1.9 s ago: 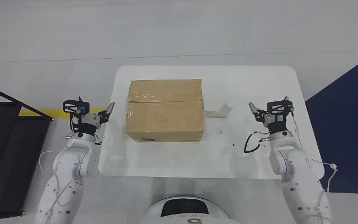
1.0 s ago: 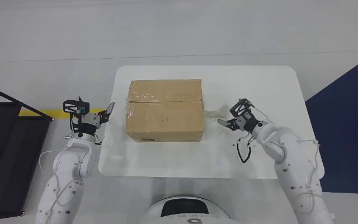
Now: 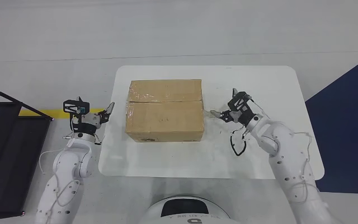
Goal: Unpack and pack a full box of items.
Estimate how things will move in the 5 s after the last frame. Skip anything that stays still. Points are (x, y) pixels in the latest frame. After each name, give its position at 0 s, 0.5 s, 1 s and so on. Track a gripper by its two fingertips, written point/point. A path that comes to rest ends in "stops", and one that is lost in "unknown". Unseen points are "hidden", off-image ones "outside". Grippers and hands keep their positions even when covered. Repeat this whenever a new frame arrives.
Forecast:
cardboard box: (165, 111) (165, 111) (165, 111) (165, 111) (165, 117) (165, 121) (165, 121) (165, 121) (165, 121) (165, 109) (166, 110)
robot's right gripper: (209, 112)/(231, 90) (204, 116)/(223, 91) (203, 110)/(221, 87) (200, 111)/(214, 86) (194, 137)/(199, 103) (206, 138)/(209, 103) (200, 121)/(212, 91) (195, 110)/(212, 84) (200, 87)/(223, 68) (199, 71)/(222, 57) (200, 81)/(215, 62)

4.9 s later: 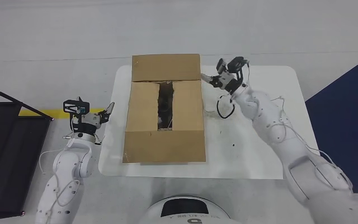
robot's left gripper: (77, 98)/(114, 103) (76, 97)/(113, 102) (117, 77)/(147, 101) (141, 82)/(163, 111) (157, 88)/(174, 117) (152, 79)/(176, 105) (175, 70)/(196, 101) (197, 71)/(211, 103) (125, 63)/(158, 85) (80, 79)/(120, 92) (75, 91)/(113, 101)
robot's right gripper: (199, 75)/(218, 60) (202, 104)/(217, 75) (203, 103)/(217, 75) (203, 103)/(217, 75) (203, 103)/(217, 75) (202, 104)/(217, 76) (228, 101)/(243, 73) (240, 108)/(255, 77) (216, 110)/(228, 79) (208, 105)/(221, 80) (220, 104)/(233, 74)

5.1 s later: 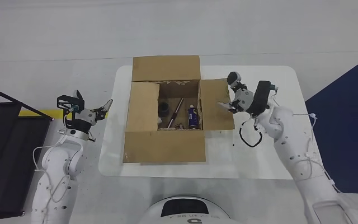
robot's left gripper: (75, 91)/(113, 101) (75, 91)/(113, 101) (75, 91)/(113, 101) (75, 91)/(113, 101) (74, 91)/(112, 100) (38, 97)/(79, 97) (37, 98)/(75, 99) (43, 97)/(81, 99) stops
robot's right gripper: (214, 104)/(228, 73) (174, 111)/(185, 79) (170, 120)/(176, 88) (157, 116)/(164, 84) (151, 111)/(163, 76) (129, 112)/(138, 76) (119, 112)/(126, 78) (139, 107)/(147, 72) (159, 109)/(169, 73) stops

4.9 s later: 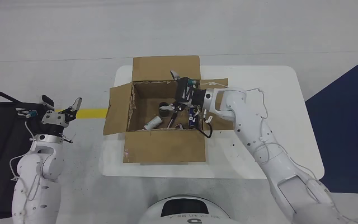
dark gray cylindrical cup: (163, 109) (163, 109) (163, 109) (163, 109) (163, 109) (164, 109) (164, 108) (165, 102) (166, 92) (173, 80) (190, 68)
small white bottle: (153, 123) (153, 123) (153, 123) (153, 123) (153, 123) (152, 122) (151, 121) (150, 120) (150, 117) stops
robot's right gripper: (159, 109)/(169, 73) (161, 110)/(172, 77) (158, 113)/(167, 80) (154, 116)/(162, 91) (158, 120)/(167, 94) (158, 124)/(166, 98) (158, 121)/(167, 99) (156, 113)/(160, 102) (155, 90)/(159, 80) (167, 87)/(169, 74) (181, 80)/(184, 67)

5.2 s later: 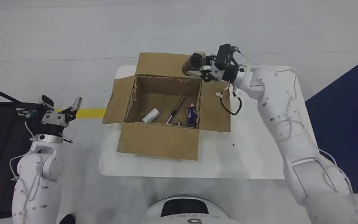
dark gray cylindrical cup: (192, 64) (249, 60) (257, 81) (263, 97) (262, 99) (261, 100) hidden hidden hidden hidden (261, 100)
robot's right gripper: (187, 68)/(192, 55) (241, 60)/(252, 52) (263, 85)/(273, 82) (257, 95)/(267, 93) (254, 99)/(267, 96) (252, 85)/(282, 72) (238, 75)/(267, 54) (218, 81)/(243, 54) (202, 87)/(224, 57) (177, 111)/(181, 76) (171, 120)/(168, 96)

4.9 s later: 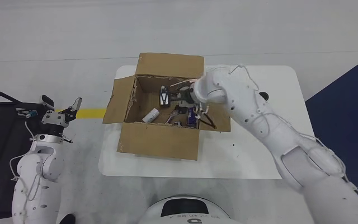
robot's right gripper: (171, 117)/(169, 93) (172, 118)/(167, 101) (172, 115)/(168, 102) (173, 117)/(169, 103) (172, 118)/(169, 105) (165, 110)/(164, 97) (155, 112)/(156, 92) (156, 115)/(157, 87) (159, 117)/(160, 89) (166, 128)/(167, 104) (171, 134)/(173, 115)

